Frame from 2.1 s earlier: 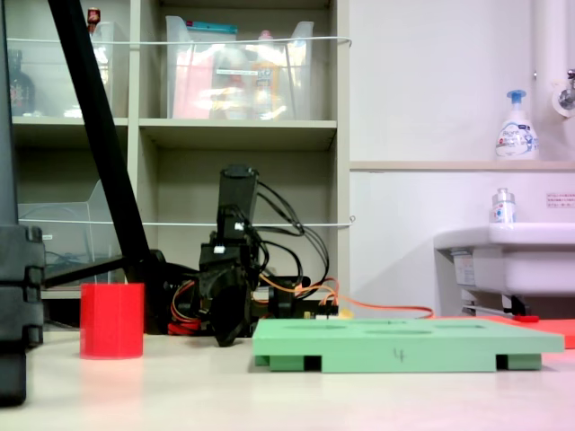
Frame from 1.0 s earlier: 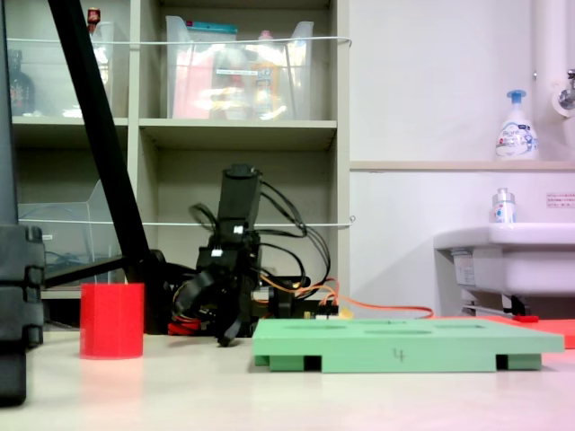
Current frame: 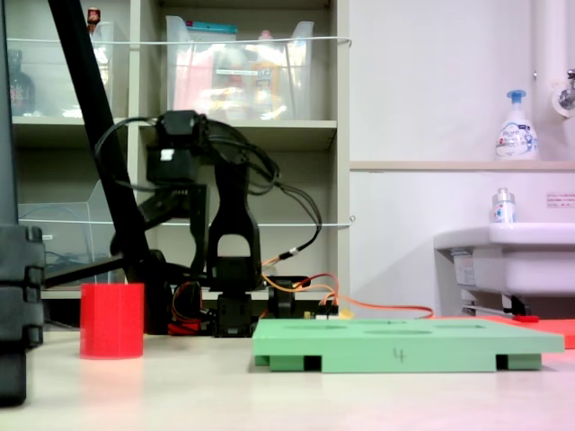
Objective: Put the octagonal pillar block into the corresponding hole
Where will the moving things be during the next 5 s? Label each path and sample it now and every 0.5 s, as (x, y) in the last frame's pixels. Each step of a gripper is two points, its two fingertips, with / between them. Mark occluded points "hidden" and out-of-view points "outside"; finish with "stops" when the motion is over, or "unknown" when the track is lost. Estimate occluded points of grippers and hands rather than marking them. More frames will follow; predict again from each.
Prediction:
red octagonal pillar block: (112, 321) (112, 321) (112, 321) (118, 318) (135, 305) (212, 261) (314, 271) (320, 291) (323, 300) stops
black robot gripper: (114, 252)/(195, 277) (92, 273)/(178, 299) (69, 293)/(161, 321) (75, 303)/(155, 319) (96, 289)/(173, 302) (184, 243)/(254, 256) (282, 258)/(354, 264) (289, 277)/(361, 287) (293, 285)/(365, 297) stops

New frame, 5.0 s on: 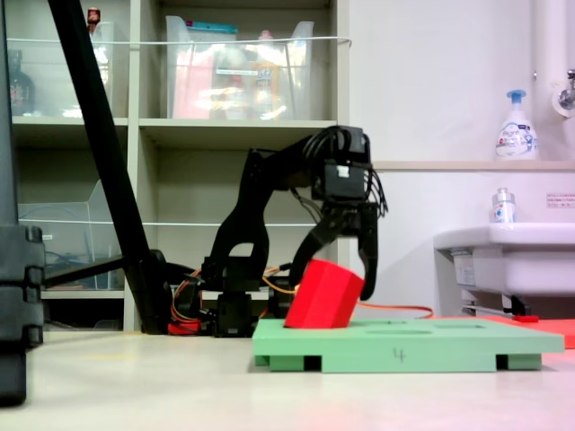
red octagonal pillar block: (323, 301) (323, 300) (319, 296) (316, 293) (321, 284) (324, 283) (326, 284) (325, 292) (323, 298) (322, 300) (321, 303)
black robot gripper: (294, 286)/(365, 299) (292, 284)/(364, 298) (284, 283)/(357, 295) (280, 283)/(351, 293) (291, 268)/(359, 279) (294, 266)/(363, 277) (296, 267)/(366, 278) (295, 276)/(365, 287) (294, 283)/(365, 294) (293, 284)/(365, 296) (289, 282)/(364, 297)

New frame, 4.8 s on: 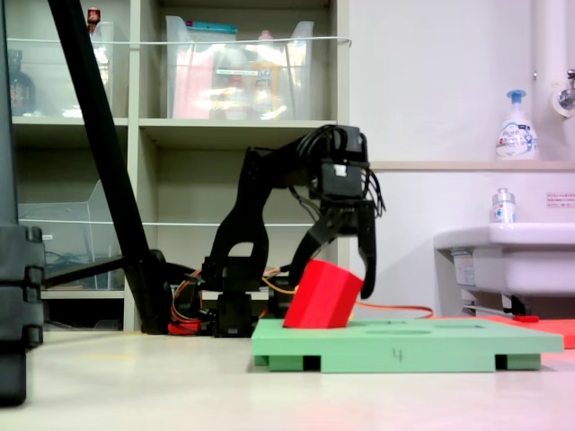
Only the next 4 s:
red octagonal pillar block: (322, 301) (319, 307) (317, 314) (314, 319) stops
black robot gripper: (293, 285)/(365, 297) (284, 277)/(363, 296) (274, 269)/(361, 295) (267, 241)/(356, 265) (266, 153)/(343, 148) outside (212, 242)/(217, 247) (219, 305)/(224, 308) (223, 343)/(228, 345)

